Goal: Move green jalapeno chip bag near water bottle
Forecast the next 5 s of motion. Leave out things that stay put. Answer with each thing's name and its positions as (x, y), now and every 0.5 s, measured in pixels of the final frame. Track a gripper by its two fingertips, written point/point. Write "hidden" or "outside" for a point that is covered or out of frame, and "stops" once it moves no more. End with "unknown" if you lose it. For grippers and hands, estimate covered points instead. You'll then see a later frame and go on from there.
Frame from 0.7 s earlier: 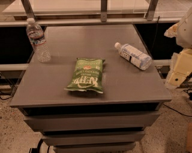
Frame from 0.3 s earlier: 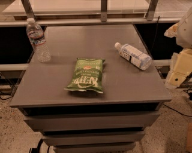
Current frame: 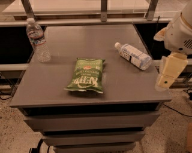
green jalapeno chip bag: (87, 76) (87, 76) (87, 76) (86, 76) (85, 76) (82, 74) (80, 73) (79, 71) (77, 69) (74, 59) (71, 45)
robot gripper: (160, 89)/(155, 39) (137, 94)/(132, 47) (118, 97)/(113, 53) (103, 97)/(98, 57) (94, 94)/(91, 58) (89, 90)/(88, 58) (88, 86)/(86, 62) (86, 81)/(85, 64) (85, 76)/(84, 67) (82, 66)/(81, 58) (78, 53)/(76, 45)

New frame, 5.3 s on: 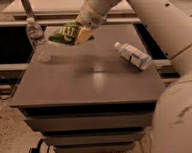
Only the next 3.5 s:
green jalapeno chip bag: (69, 35) (66, 40) (64, 46) (62, 50) (61, 53) (60, 57) (59, 60) (57, 63)
robot gripper: (76, 44)/(73, 36) (73, 49)/(71, 41) (70, 54)/(68, 46) (68, 58)/(66, 49) (67, 61)/(65, 53) (68, 64)/(65, 51) (71, 65)/(66, 41) (74, 65)/(68, 30)

